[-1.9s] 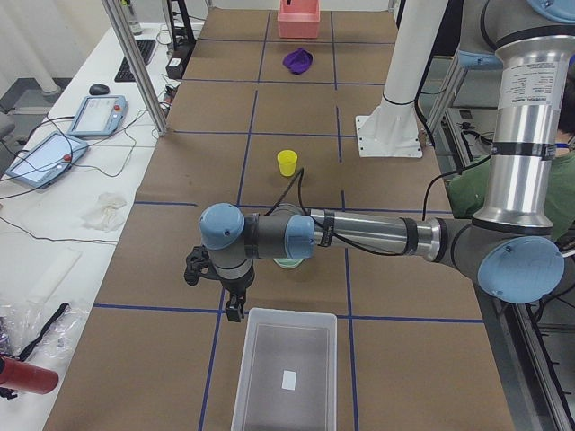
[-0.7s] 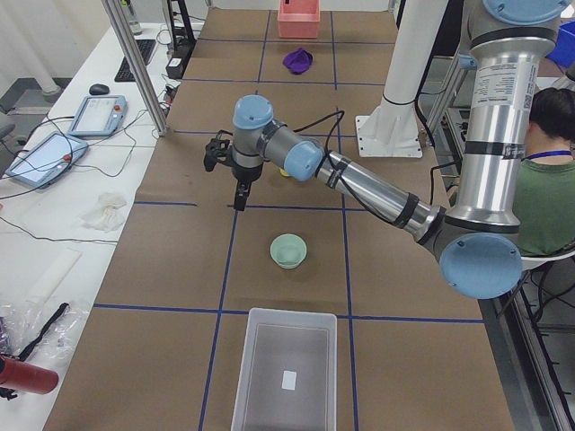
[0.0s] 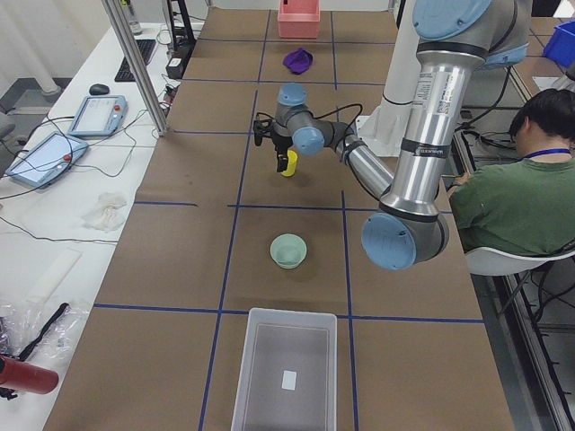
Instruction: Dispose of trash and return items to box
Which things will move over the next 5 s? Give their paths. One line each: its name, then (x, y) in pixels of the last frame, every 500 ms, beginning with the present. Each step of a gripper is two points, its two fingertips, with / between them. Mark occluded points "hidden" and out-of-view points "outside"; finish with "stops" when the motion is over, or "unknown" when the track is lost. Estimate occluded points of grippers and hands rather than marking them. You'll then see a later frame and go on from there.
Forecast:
yellow cup: (287, 163) (287, 163) (285, 159) (283, 155) (281, 150) (262, 154) (241, 159) (219, 176) (210, 218) (224, 276) (251, 311)
purple cloth: (297, 61) (297, 61) (297, 61) (297, 61) (297, 61) (297, 61) (297, 61) (298, 61) (298, 55) (296, 40) (295, 25)
robot's left gripper: (280, 172)/(278, 152) (291, 174)/(289, 157) (293, 177)/(291, 162) (291, 168)/(291, 167) (277, 155)/(277, 154) (257, 151)/(257, 150) (238, 159)/(239, 159) (214, 183)/(215, 182) (190, 220)/(191, 219) (202, 285)/(203, 284) (265, 330)/(265, 329)
robot's right gripper: (286, 6)/(286, 1) (285, 6)/(285, 1) (284, 6)/(285, 0) (284, 7)/(284, 1) (282, 16)/(283, 10) (289, 39)/(290, 32) (299, 54)/(298, 46) (304, 58)/(303, 51) (302, 54)/(302, 53) (299, 34)/(299, 34) (300, 16)/(300, 16)

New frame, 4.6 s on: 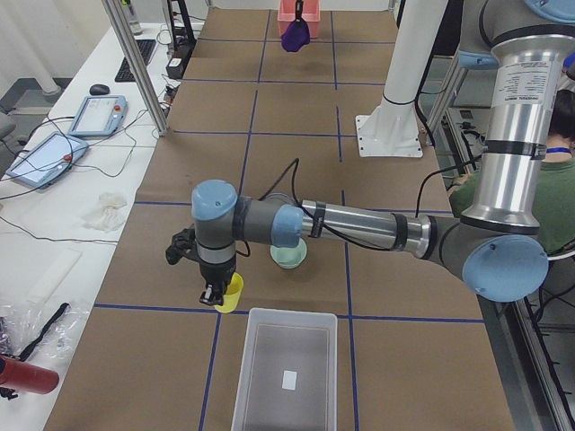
yellow cup: (228, 293) (260, 318) (289, 341) hidden hidden (292, 338) stops
purple cloth: (296, 36) (295, 21) (294, 7) (293, 1) (292, 0) (291, 0) (291, 0) hidden hidden hidden hidden
robot's left gripper: (219, 302)/(220, 301) (276, 338)/(277, 337) (285, 353)/(285, 352) (288, 352)/(289, 350) (291, 347)/(291, 346) (283, 353)/(289, 331) (262, 331)/(277, 301) (244, 298)/(260, 270) (238, 274)/(251, 248) (250, 266)/(260, 241) (270, 272)/(279, 248)
robot's right gripper: (299, 29)/(299, 29) (300, 11)/(300, 11) outside outside outside outside outside outside outside outside outside

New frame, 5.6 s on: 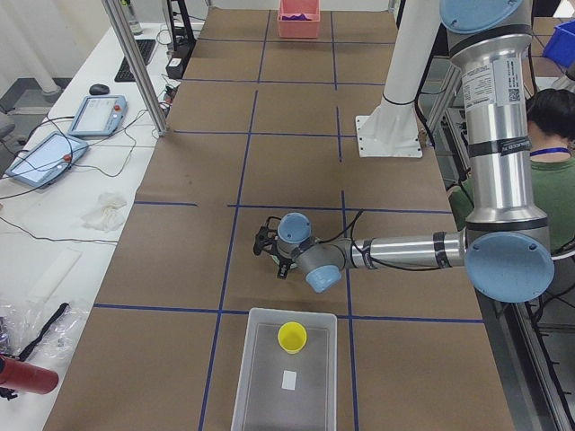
pale green bowl: (288, 251) hidden hidden hidden (264, 229) (263, 272) (269, 333) (276, 370) (282, 390) (286, 404) (287, 409)
robot's left gripper: (283, 273)/(288, 257) (285, 263)/(286, 262) (292, 238)/(292, 237) (287, 231)/(287, 230) (256, 246)/(256, 245) (247, 309)/(247, 308) (271, 375)/(271, 374) (283, 405)/(283, 404) (283, 425)/(282, 417) (273, 429)/(270, 388) (225, 369)/(231, 327)
robot's right gripper: outside outside (291, 6)/outside (283, 7)/(283, 0) stops

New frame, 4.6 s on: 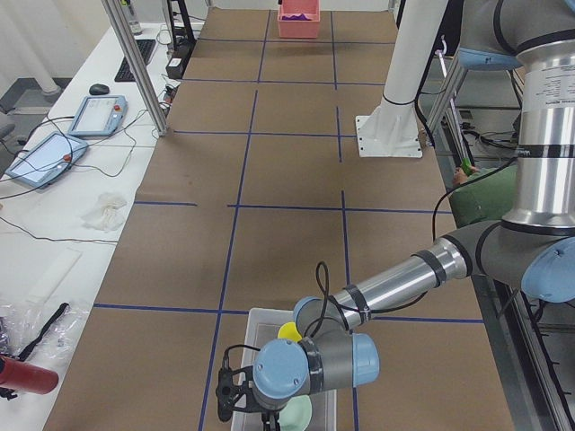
robot's left gripper: (260, 417)/(259, 373) (217, 355)/(226, 314) (225, 313)/(236, 280) (242, 317)/(254, 284) (244, 322)/(256, 289) (243, 320)/(255, 288) (244, 323)/(255, 290) stops

